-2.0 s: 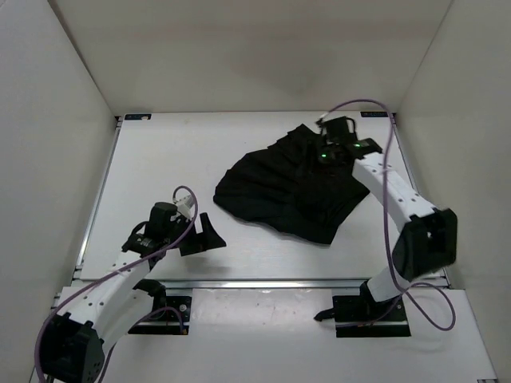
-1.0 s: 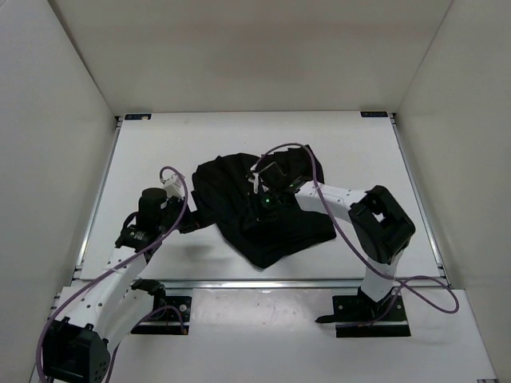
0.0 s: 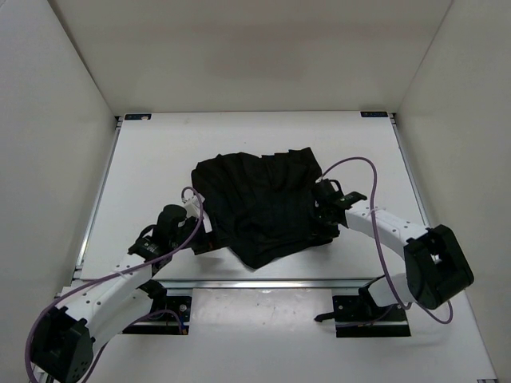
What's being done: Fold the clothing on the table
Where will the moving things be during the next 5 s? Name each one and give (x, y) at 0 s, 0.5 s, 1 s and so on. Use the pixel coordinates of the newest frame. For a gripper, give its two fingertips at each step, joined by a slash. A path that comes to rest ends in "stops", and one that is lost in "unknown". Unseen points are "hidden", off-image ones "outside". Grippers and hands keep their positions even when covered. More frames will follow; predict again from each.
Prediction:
black pleated skirt: (260, 203) (260, 203) (260, 203) (260, 203) (258, 202) (248, 197) (248, 183) (267, 204) stops
robot's left gripper: (221, 245)/(238, 239) (220, 247)/(238, 240) (219, 247)/(237, 241) (218, 247)/(236, 241) (218, 247)/(236, 241) (214, 243)/(231, 235) (208, 242)/(225, 233) (230, 259)/(249, 252) (258, 256)/(272, 250) (228, 235)/(228, 235) (215, 242)/(232, 236)
robot's right gripper: (310, 238)/(318, 238) (316, 242)/(316, 242) (311, 230)/(316, 230) (315, 236)/(317, 235) (309, 215)/(311, 215) (288, 195)/(289, 195) (318, 163)/(319, 163) (321, 240)/(322, 240) (321, 236)/(322, 236) (318, 238)/(319, 238) (309, 255)/(310, 255)

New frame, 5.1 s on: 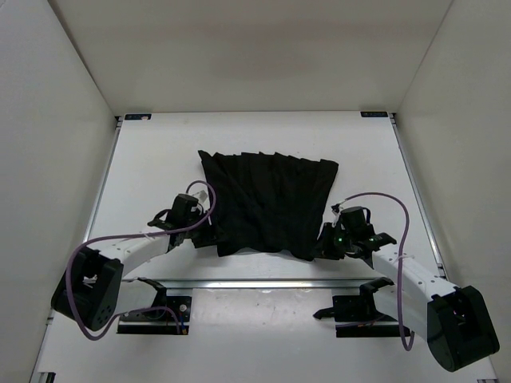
black pleated skirt: (267, 202) (266, 201) (258, 180) (253, 166) (258, 132) (258, 204) (262, 220) (264, 219) (262, 205) (262, 196) (262, 196)
robot's left gripper: (216, 243)/(229, 238) (219, 244)/(219, 244) (202, 165)/(202, 165) (199, 124)/(199, 124) (198, 151)/(198, 151) (212, 248)/(212, 248) (208, 252)/(208, 252) (206, 234)/(206, 234) (209, 198)/(209, 198) (204, 167)/(211, 158) (201, 194)/(213, 189)
robot's right gripper: (309, 254)/(310, 254) (312, 249)/(313, 249) (327, 172)/(328, 172) (308, 124)/(309, 124) (322, 148)/(323, 148) (318, 231)/(319, 231) (331, 255)/(332, 256) (331, 243)/(331, 243) (324, 200)/(324, 200) (321, 167)/(332, 174) (307, 177)/(316, 176)

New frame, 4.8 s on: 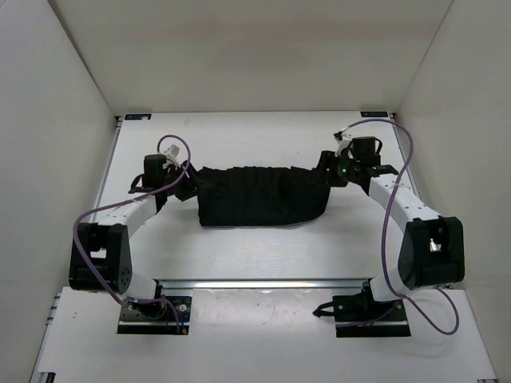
black pleated skirt: (262, 196) (262, 196) (262, 196) (263, 196) (263, 196) (264, 188) (267, 176) (272, 193) (275, 207) (277, 219) (277, 219)
robot's left gripper: (201, 191)/(212, 184) (205, 189)/(218, 186) (210, 188)/(222, 186) (211, 187)/(224, 185) (215, 187)/(222, 186) (218, 187)/(218, 187) (204, 148)/(204, 148) (210, 197)/(210, 197) (221, 187)/(221, 187) (221, 174)/(233, 172) (209, 182)/(223, 177)
robot's right gripper: (309, 180)/(319, 181) (297, 183)/(306, 179) (283, 174)/(289, 168) (282, 181)/(288, 177) (281, 173)/(288, 166) (277, 192)/(277, 192) (310, 147)/(311, 147) (315, 210)/(315, 210) (324, 211)/(324, 211) (323, 194)/(331, 196) (338, 183)/(357, 191)

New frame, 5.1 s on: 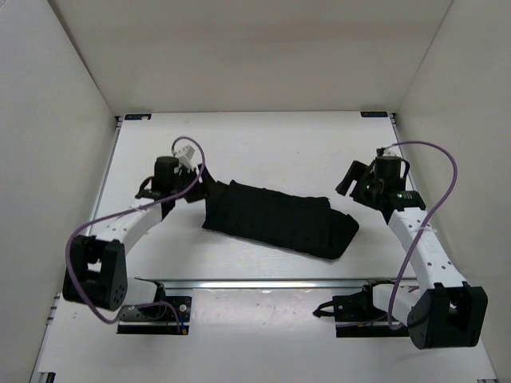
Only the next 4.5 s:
black pleated skirt: (277, 219) (277, 219) (276, 220) (261, 221) (265, 220) (280, 215) (273, 209) (257, 207) stops
robot's left gripper: (209, 193)/(224, 189) (200, 232)/(215, 224) (207, 219)/(207, 219) (199, 242)/(199, 242) (200, 242)/(200, 242) (219, 242)/(219, 242) (231, 228)/(231, 228) (230, 227)/(230, 227) (225, 230)/(227, 229) (210, 236)/(218, 229)
robot's right gripper: (337, 190)/(356, 198) (330, 209)/(348, 218) (330, 212)/(348, 222) (314, 237)/(332, 245) (318, 242)/(319, 242) (344, 222)/(344, 222) (309, 186)/(309, 186) (242, 213)/(242, 213) (231, 232)/(236, 230) (250, 198)/(260, 190)

